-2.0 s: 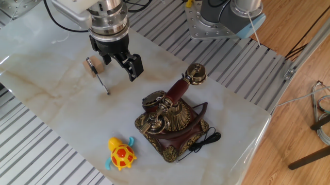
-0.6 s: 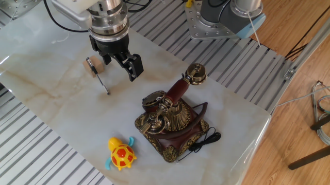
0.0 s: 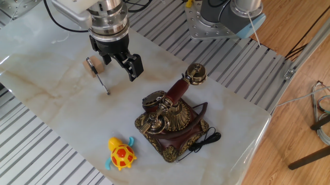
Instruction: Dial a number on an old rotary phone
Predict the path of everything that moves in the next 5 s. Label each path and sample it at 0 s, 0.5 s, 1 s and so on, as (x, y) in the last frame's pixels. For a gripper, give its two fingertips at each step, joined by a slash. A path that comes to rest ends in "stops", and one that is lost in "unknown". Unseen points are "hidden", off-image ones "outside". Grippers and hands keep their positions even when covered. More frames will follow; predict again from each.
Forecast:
gripper: (131, 77)/(109, 62) (131, 77)/(109, 62) (116, 80)/(115, 80) (112, 85)/(111, 84) (109, 81)/(109, 81) (107, 79)/(106, 79) (106, 78)/(101, 75) (108, 75)/(101, 73) (105, 73)/(98, 72) (106, 67)/(95, 66) (108, 67)/(92, 67)

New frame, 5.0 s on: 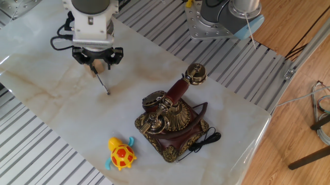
black and clear pen: (98, 76) (98, 76) (98, 76) (98, 76) (98, 76) (98, 76) (99, 76) (100, 77) (104, 73) (103, 75) (109, 70)
gripper: (108, 67)/(92, 67) (106, 69)/(90, 70) (104, 72)/(90, 73) (105, 73)/(92, 75) (105, 73)/(91, 76) (104, 74)/(91, 76) (103, 75)/(94, 77) (99, 76)/(98, 76) (103, 72)/(102, 72) (102, 72)/(102, 72) (108, 66)/(108, 67)

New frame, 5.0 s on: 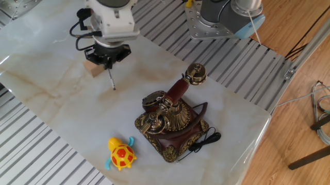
black and clear pen: (109, 70) (112, 72) (117, 70) (122, 69) (130, 69) (140, 72) (145, 74) (148, 76) (147, 75) (148, 78) (149, 80)
gripper: (107, 67)/(107, 67) (111, 68)/(111, 68) (117, 66)/(117, 66) (120, 65)/(120, 65) (131, 63)/(131, 63) (138, 63)/(138, 63) (144, 69)/(143, 69) (147, 72)/(147, 72) (147, 70)/(147, 70) (147, 72)/(146, 72) (147, 74)/(147, 74)

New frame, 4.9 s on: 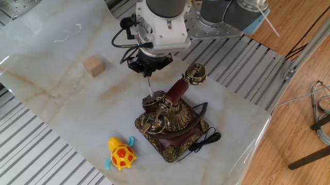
black and clear pen: (148, 79) (150, 82) (149, 83) (146, 85) (142, 86) (142, 86) (142, 85) (148, 80) (153, 75) (156, 72) (157, 74)
gripper: (147, 74)/(146, 74) (149, 76)/(148, 76) (149, 78)/(148, 78) (145, 80)/(145, 80) (142, 85)/(141, 85) (140, 86)/(140, 86) (140, 83)/(139, 83) (142, 78)/(142, 78) (153, 69)/(152, 69) (155, 67)/(155, 67) (157, 69)/(157, 69)

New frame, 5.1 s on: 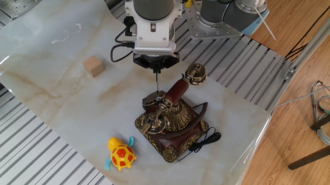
black and clear pen: (157, 74) (159, 77) (157, 77) (155, 78) (153, 80) (152, 81) (151, 82) (150, 82) (150, 83) (151, 84) (148, 86)
gripper: (157, 70)/(157, 70) (160, 71)/(160, 71) (157, 71)/(157, 71) (153, 72)/(152, 72) (150, 72)/(149, 72) (152, 76)/(151, 76) (149, 76)/(149, 76) (148, 77)/(148, 77) (149, 77)/(148, 77) (150, 79)/(150, 79) (147, 82)/(147, 82)

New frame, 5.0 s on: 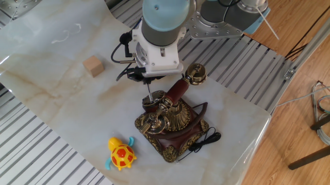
black and clear pen: (148, 86) (145, 89) (144, 90) (144, 90) (144, 87) (145, 82) (145, 80) (145, 87) (146, 92) (146, 98) (146, 103)
gripper: (147, 82)/(147, 82) (145, 90)/(144, 90) (144, 93)/(143, 93) (144, 92)/(144, 92) (143, 88)/(143, 88) (144, 81)/(144, 81) (144, 76)/(144, 76) (145, 85)/(145, 85) (144, 99)/(143, 99) (147, 106)/(146, 106) (145, 105)/(144, 105)

